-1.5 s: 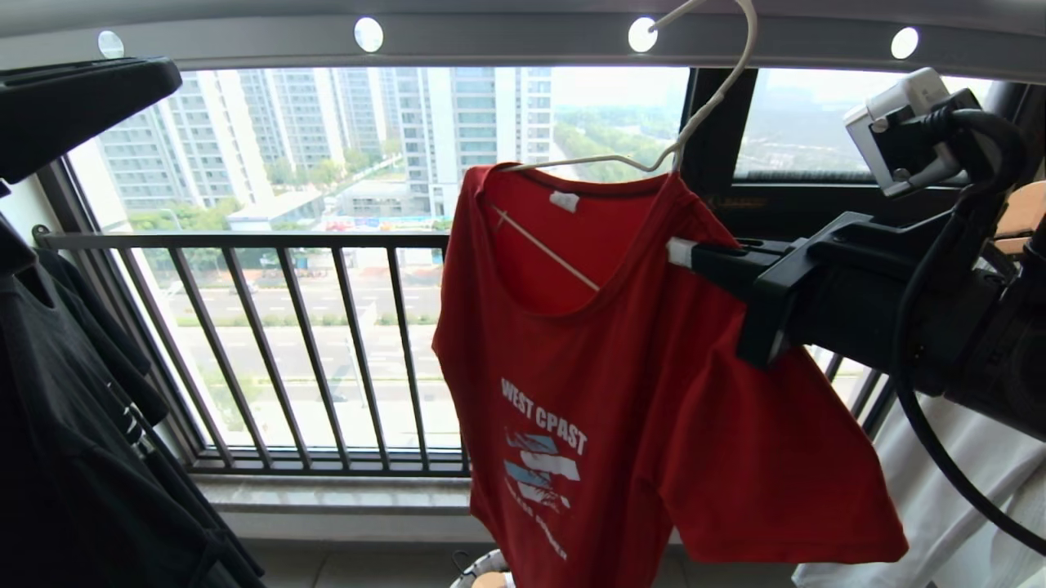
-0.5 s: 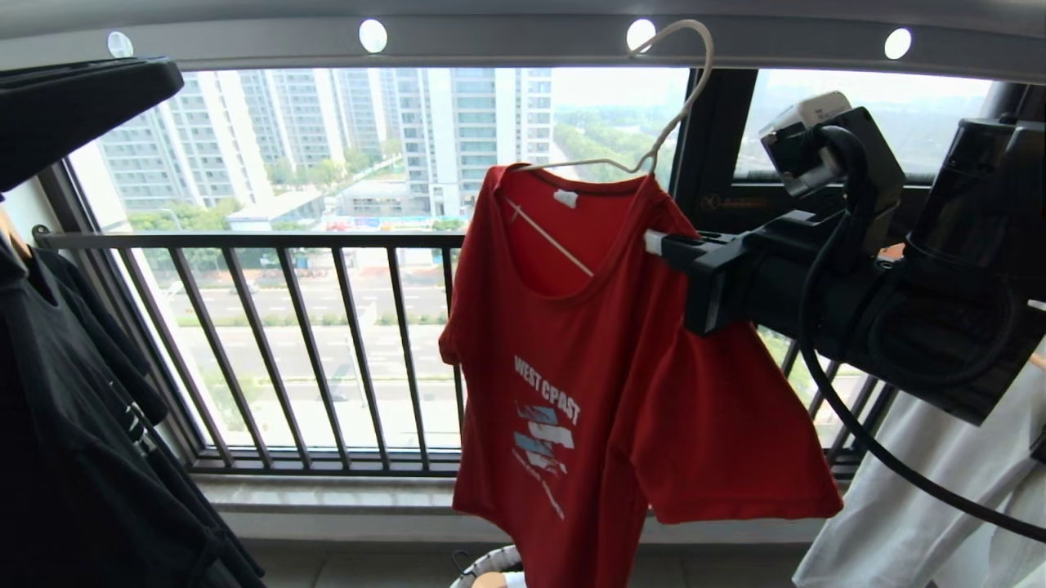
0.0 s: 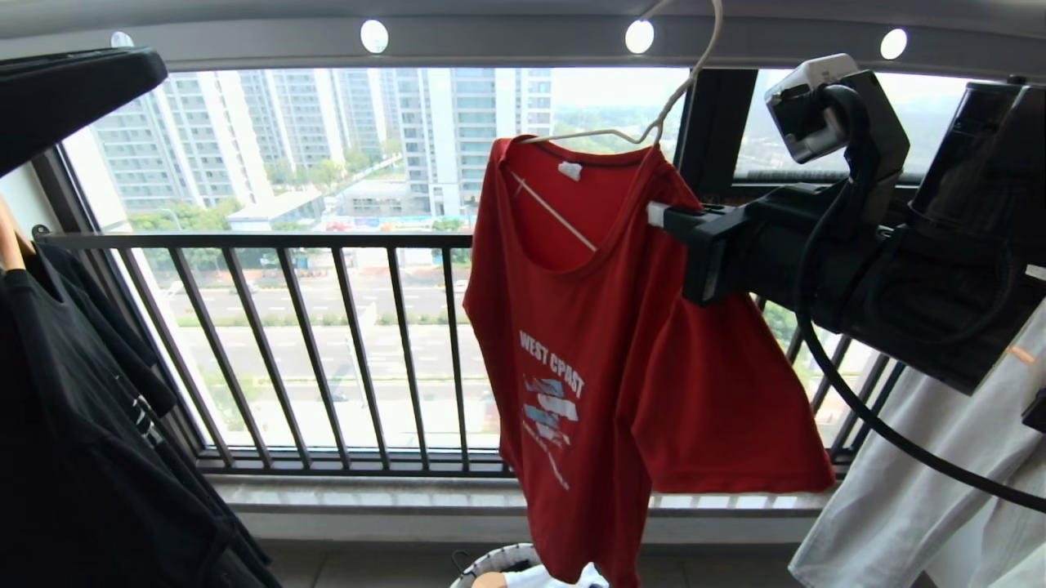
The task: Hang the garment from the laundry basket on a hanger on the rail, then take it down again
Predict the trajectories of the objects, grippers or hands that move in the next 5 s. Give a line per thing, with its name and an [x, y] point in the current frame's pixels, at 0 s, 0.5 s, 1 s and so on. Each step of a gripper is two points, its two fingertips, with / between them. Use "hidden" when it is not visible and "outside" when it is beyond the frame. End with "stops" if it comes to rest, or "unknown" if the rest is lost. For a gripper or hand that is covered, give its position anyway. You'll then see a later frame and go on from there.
red printed T-shirt: [623, 363] [632, 370] [641, 378] [651, 386] [663, 391] [665, 388] [648, 384] [658, 382] [679, 384] [702, 386] [718, 387]
white wire hanger: [626, 188] [626, 198] [626, 209] [627, 219] [628, 225] [626, 228] [626, 227] [627, 226] [634, 222] [642, 218] [648, 213]
robot's left gripper: [156, 55]/[159, 57] [108, 29]/[112, 30] [101, 29]/[104, 30] [109, 39]/[113, 40] [153, 68]/[156, 70] [192, 95]/[195, 96] [212, 107]/[215, 109] [247, 136]/[251, 138] [399, 219]/[402, 221] [467, 247]/[476, 250] [460, 236]/[513, 242]
robot's right gripper: [656, 214]/[662, 212] [647, 230]/[652, 228] [645, 247]/[650, 244] [657, 226]/[662, 223] [644, 233]/[682, 210] [619, 214]/[687, 174] [581, 161]/[663, 121] [585, 159]/[625, 139] [608, 148]/[612, 146] [608, 137]/[613, 135] [610, 129]/[615, 127]

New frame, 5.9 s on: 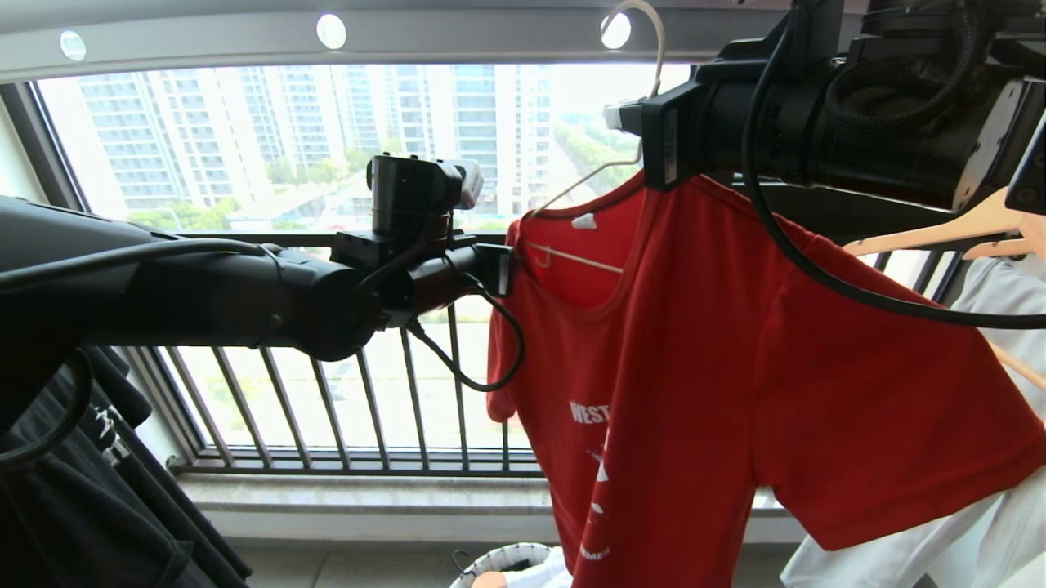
red printed T-shirt: [729, 385] [727, 385] [723, 387] [716, 392] [719, 392] [718, 392] [719, 392] [715, 392] [708, 387] stops
white wire hanger: [652, 204] [652, 203] [647, 209] [638, 218] [637, 220] [637, 220] [637, 220] [636, 220] [636, 216] [631, 222] [625, 226]
robot's left gripper: [474, 250]/[520, 255] [496, 246]/[498, 246] [523, 217]/[526, 218] [504, 224]/[508, 224] [459, 226]/[514, 227] [449, 236]/[518, 239] [453, 239]/[522, 241] [481, 236]/[493, 237] [484, 224]/[487, 224] [532, 213]/[536, 213] [563, 195]/[567, 195]
robot's right gripper: [615, 119]/[620, 117] [616, 118]/[621, 116] [602, 130]/[607, 128] [596, 138]/[601, 135] [597, 138]/[601, 136] [597, 138]/[602, 136] [597, 139]/[602, 136] [598, 138]/[603, 135] [600, 134]/[605, 132] [589, 144]/[594, 141] [585, 150]/[590, 148]

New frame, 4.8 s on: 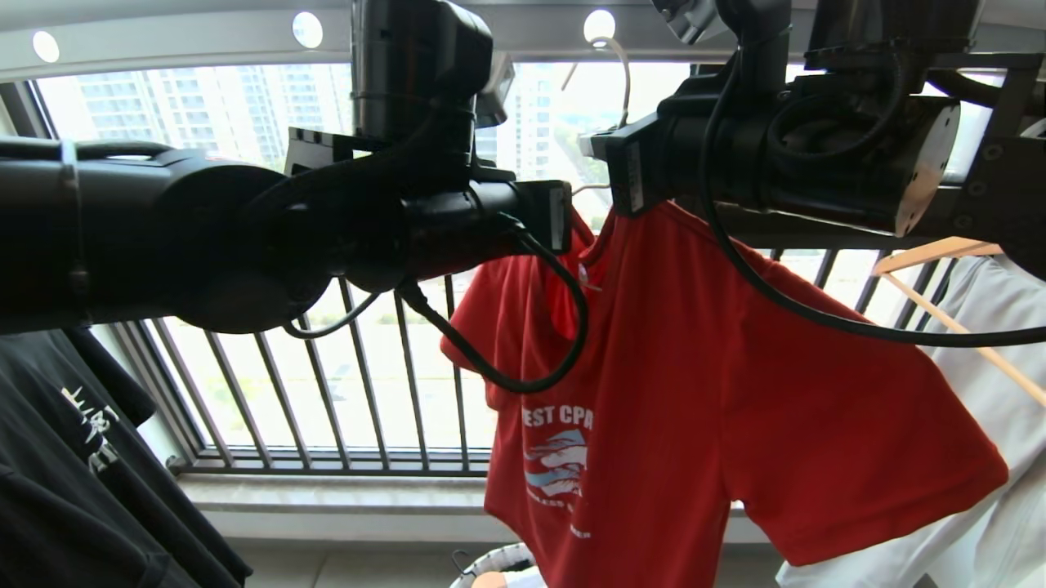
robot's left gripper: [552, 207]/[555, 207] [565, 178]/[569, 177] [568, 182]/[572, 182] [553, 184]/[621, 184] [539, 207]/[632, 211] [558, 225]/[561, 225] [545, 220]/[574, 218] [566, 238]/[614, 239] [604, 245]/[668, 254] [620, 243]/[662, 252] [656, 256]/[658, 257]

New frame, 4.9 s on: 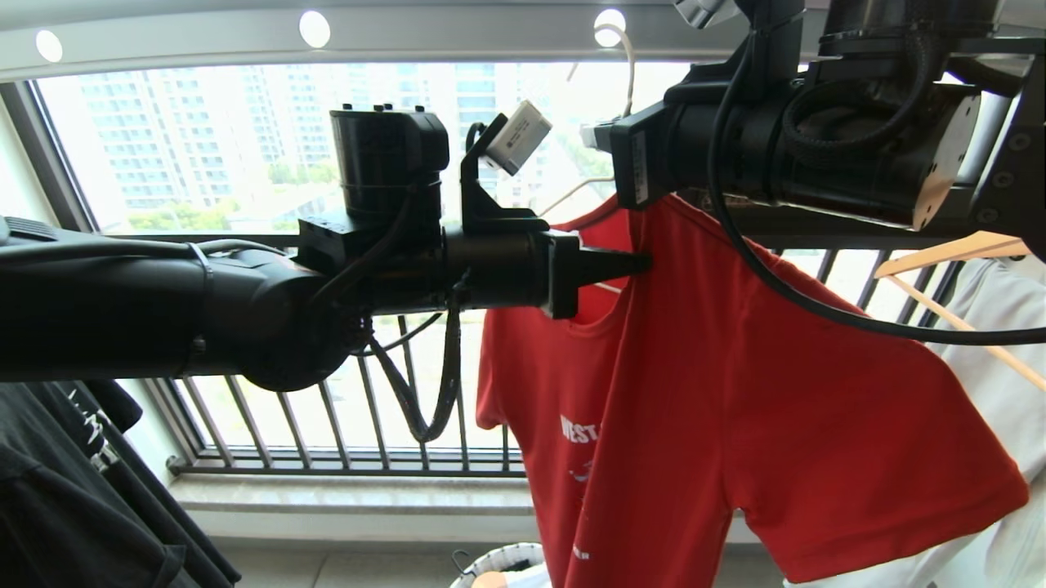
red printed T-shirt: [716, 400] [734, 405] [747, 410] [755, 412] [754, 414] [752, 416] [758, 416] [753, 419] [725, 423] stops
white wire hanger: [631, 225] [640, 226] [651, 226] [664, 223] [674, 221] [677, 223] [681, 224] [682, 227] stops
robot's left gripper: [652, 255]/[654, 255] [687, 294]/[690, 296] [686, 342]/[689, 344] [672, 381]/[675, 383] [690, 266]/[693, 268] [697, 228]/[701, 228] [698, 254]/[702, 255] [699, 267]/[703, 269] [635, 341]/[638, 343] [667, 253]/[671, 254] [659, 265]/[704, 280]
robot's right gripper: [589, 138]/[594, 135] [588, 137]/[594, 134] [590, 133]/[595, 130] [594, 124]/[599, 121] [596, 124]/[601, 121] [595, 125]/[600, 123] [598, 118]/[603, 115] stops

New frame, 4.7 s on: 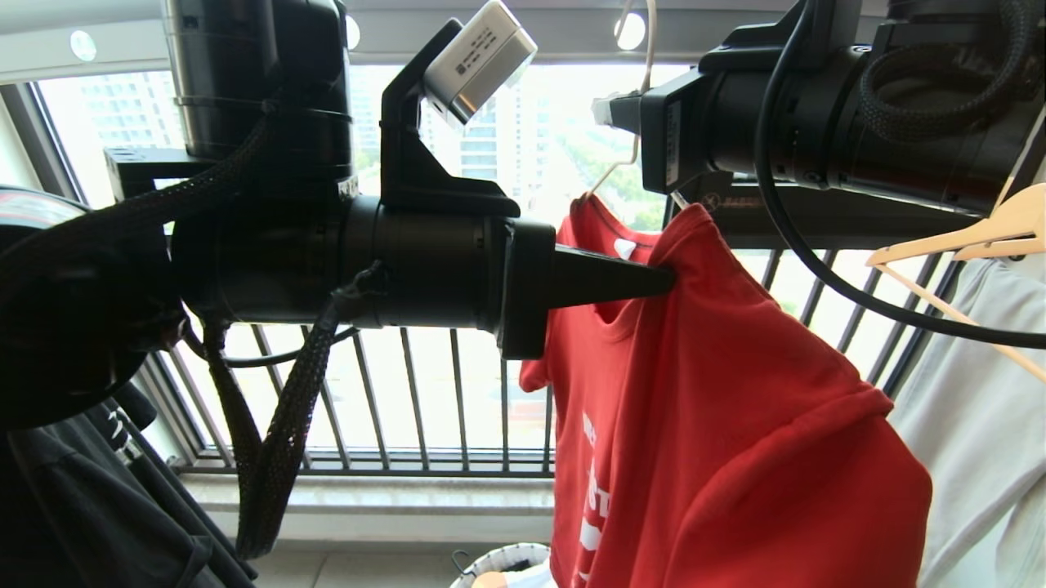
red printed T-shirt: [724, 416] [719, 416] [719, 418] [704, 424] [654, 425] [653, 425] [659, 425] [660, 424] [644, 422] [653, 429] [639, 428]
white wire hanger: [678, 234] [678, 234] [678, 235] [671, 249] [637, 263] [637, 261] [642, 258] [643, 256] [628, 261] [638, 271] [624, 263]
robot's left gripper: [675, 270]/[681, 272] [638, 279]/[706, 307] [522, 305]/[568, 327] [426, 251]/[428, 252] [393, 224]/[395, 224] [392, 224]/[395, 224] [409, 285]/[411, 286] [400, 386]/[402, 387] [398, 379]/[400, 381] [383, 370]/[385, 371] [383, 371]/[385, 373]
robot's right gripper: [604, 115]/[609, 113] [605, 114]/[610, 111] [606, 116]/[611, 113] [603, 132]/[608, 130] [588, 167]/[642, 136] [666, 201]/[748, 149] [890, 336]/[905, 319] [940, 549]/[945, 518] outside/[844, 515] [747, 579]/[769, 473] [760, 562]/[760, 558]

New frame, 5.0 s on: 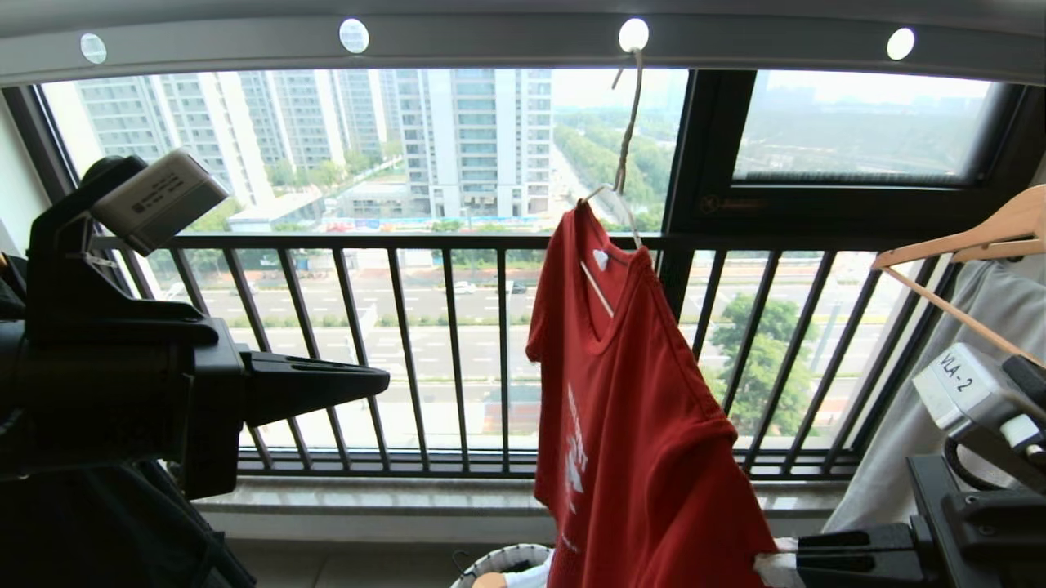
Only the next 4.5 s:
red printed T-shirt: [639, 428] [656, 425] [672, 424] [666, 422] [668, 424] [668, 420] [668, 417] [677, 412] [696, 408] [678, 410]
white wire hanger: [624, 263] [635, 257] [650, 256] [648, 255] [651, 257] [651, 255] [652, 252] [658, 247] [673, 240] [662, 247]
robot's left gripper: [383, 371]/[385, 373] [383, 372]/[386, 373] [382, 369]/[384, 370] [380, 366]/[382, 367] [339, 509]/[341, 512] [173, 576]/[175, 578] outside outside outside outside
robot's right gripper: [760, 562]/[760, 558] outside/[779, 586] outside outside outside/[1022, 570] outside outside outside outside outside

